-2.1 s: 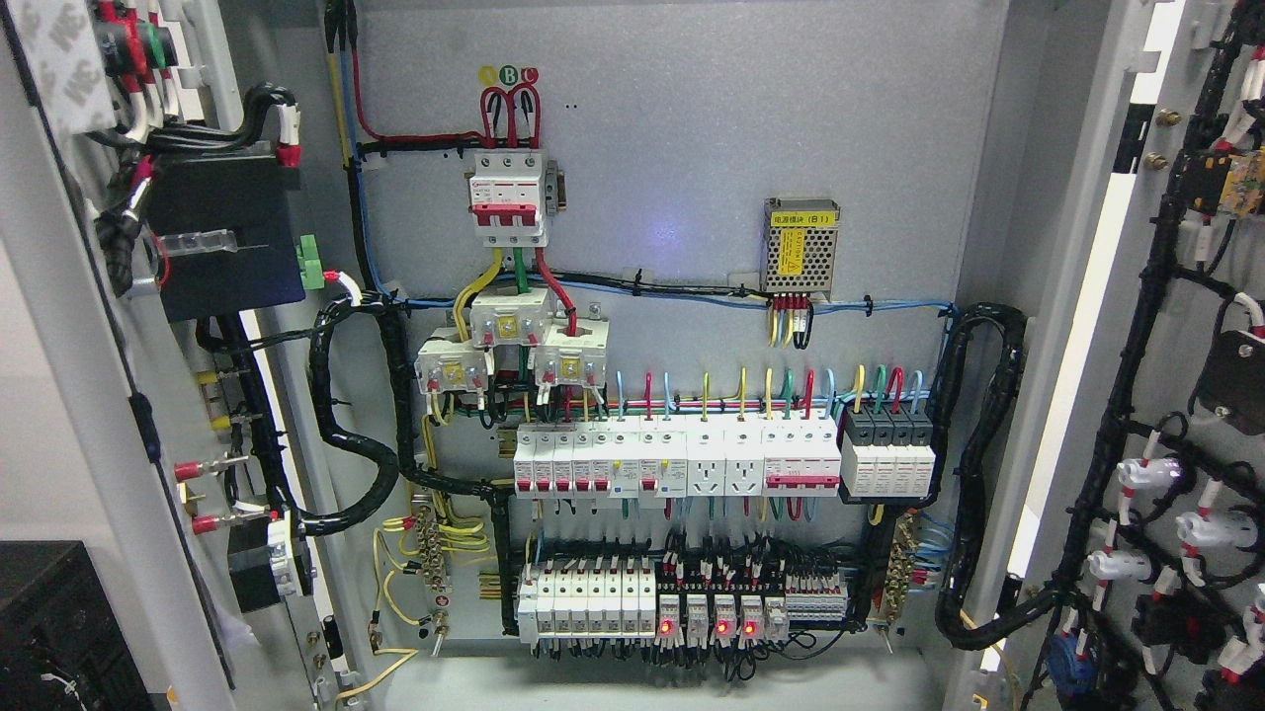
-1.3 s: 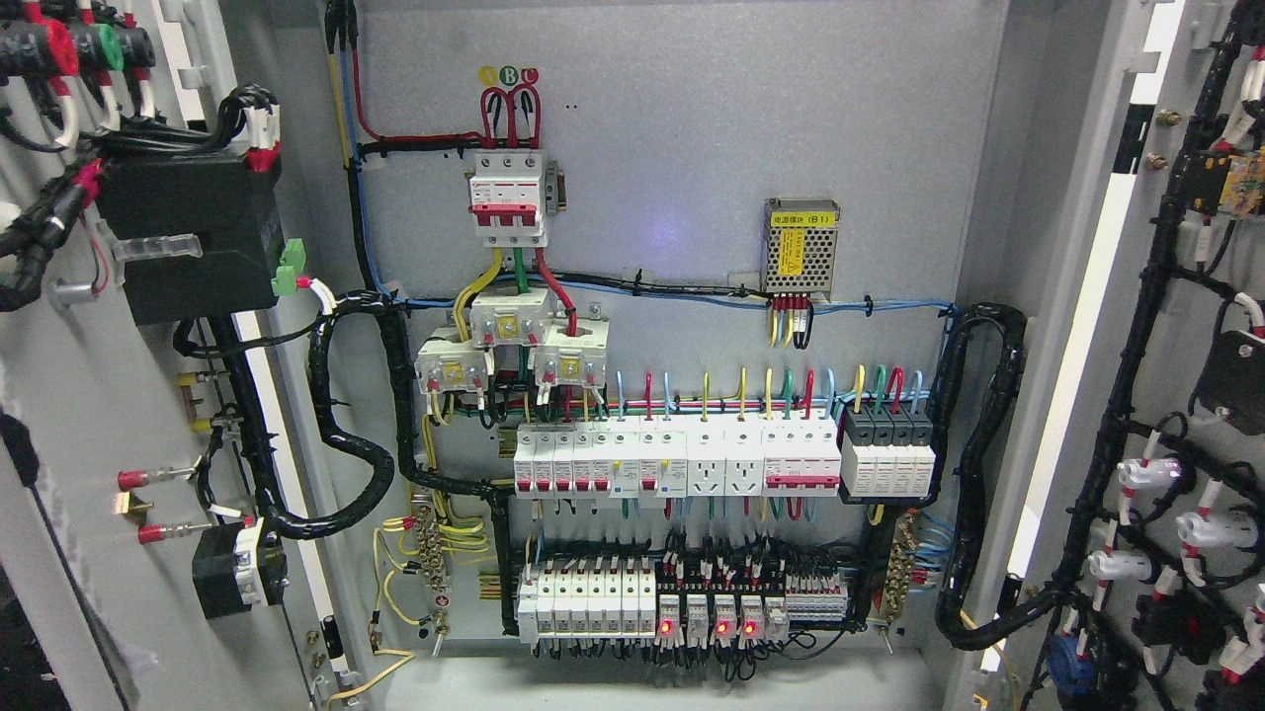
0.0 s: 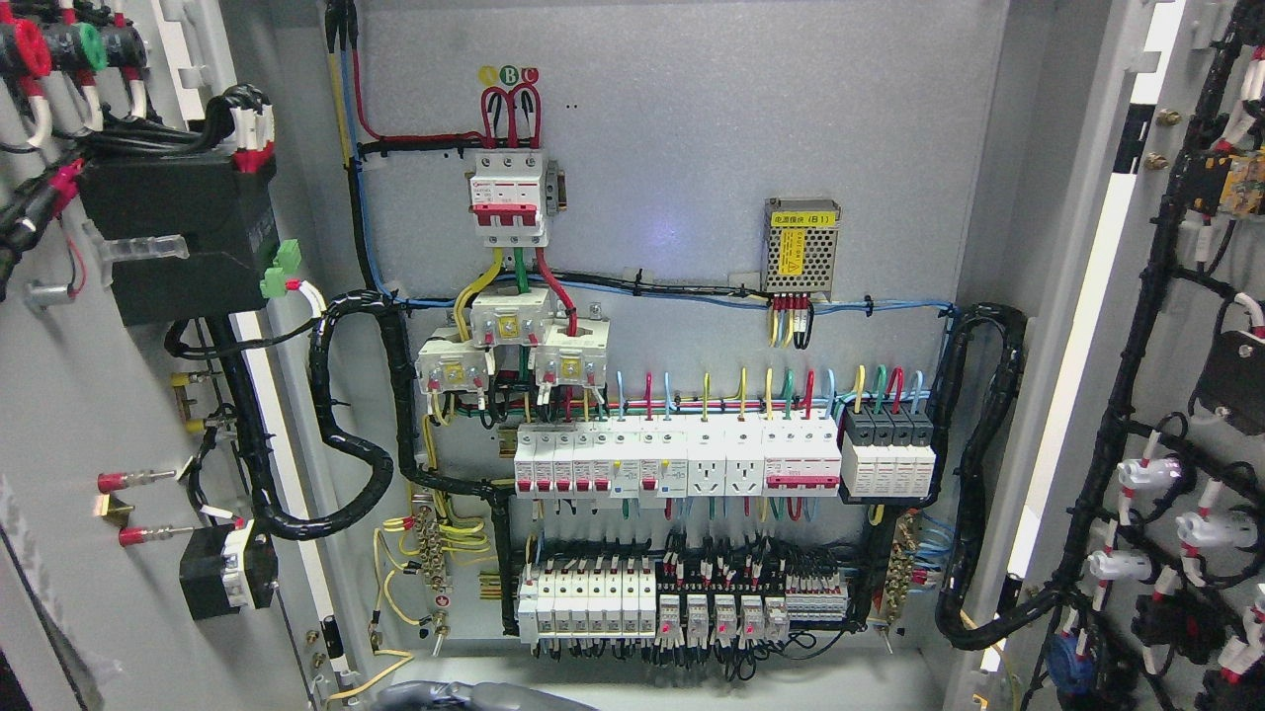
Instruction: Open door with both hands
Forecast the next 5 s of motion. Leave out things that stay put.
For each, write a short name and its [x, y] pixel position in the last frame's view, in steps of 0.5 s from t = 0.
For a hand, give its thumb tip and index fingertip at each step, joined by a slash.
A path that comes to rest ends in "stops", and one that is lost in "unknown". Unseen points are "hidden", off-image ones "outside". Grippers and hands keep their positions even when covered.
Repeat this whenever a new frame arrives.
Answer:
left robot hand: outside outside outside outside outside outside outside outside outside [392, 709]/[378, 688] [334, 708]/[318, 678]
right robot hand: [445, 709]/[370, 701] [597, 701]/[516, 607] [652, 707]/[581, 620] [688, 709]/[639, 669] outside outside [885, 709]/[880, 691] [972, 705]/[966, 666] [1046, 694]/[1057, 644] [1082, 694]/[1097, 631] [1127, 689]/[1131, 626]

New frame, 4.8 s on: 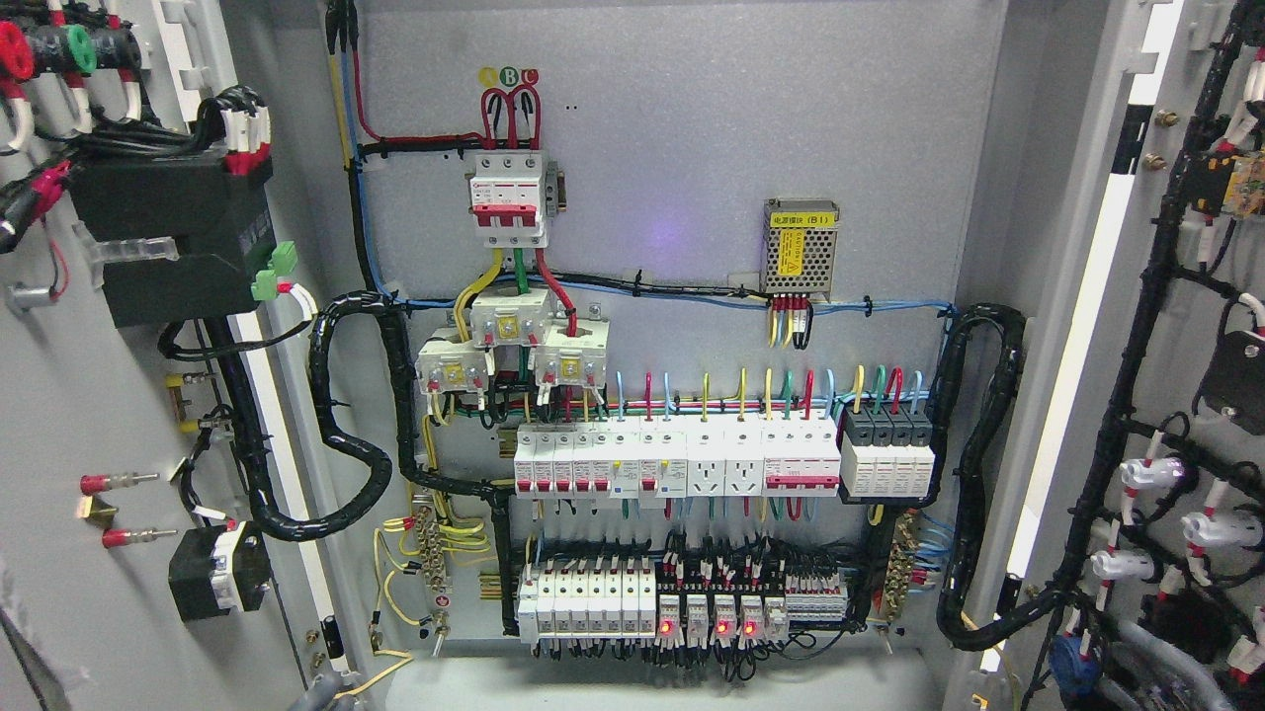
grey cabinet door with black meter: [129, 377] [119, 387] [112, 393] [106, 398] [103, 402] stops
left robot hand: [366, 709]/[354, 679] [285, 707]/[263, 675] [183, 701]/[157, 670] [104, 696]/[82, 663] [45, 687]/[33, 660] outside outside outside outside outside [65, 691]/[46, 660]
right robot hand: [1111, 693]/[1119, 624] [1152, 681]/[1150, 628] [1193, 691]/[1205, 629] outside outside outside outside outside outside outside outside

